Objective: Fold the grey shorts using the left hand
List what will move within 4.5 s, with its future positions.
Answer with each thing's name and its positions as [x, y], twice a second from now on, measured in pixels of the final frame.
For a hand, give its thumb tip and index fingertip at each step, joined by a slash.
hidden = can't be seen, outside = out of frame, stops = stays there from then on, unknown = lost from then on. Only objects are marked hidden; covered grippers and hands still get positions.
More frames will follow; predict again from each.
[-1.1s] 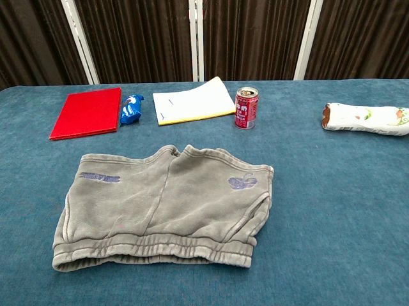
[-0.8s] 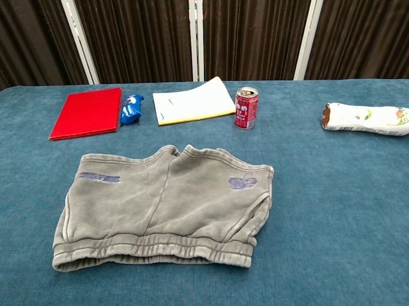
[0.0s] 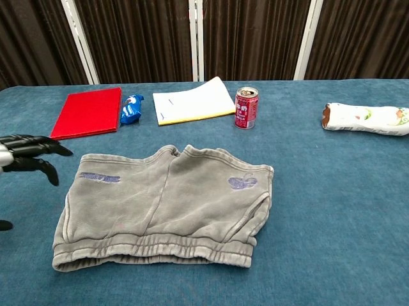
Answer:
grey shorts: [164, 208] [164, 208] [164, 208] [154, 207] [94, 210] [78, 209] [98, 208] [107, 210] stops
left robot hand: [11, 226]/[56, 184] [56, 238]/[95, 208] [68, 232]/[95, 219] [54, 220]/[77, 210] [0, 213]/[10, 204] [14, 202]/[17, 191] [78, 206]/[97, 205] [114, 223]/[157, 236] [121, 193]/[195, 165] [53, 150]/[101, 71]

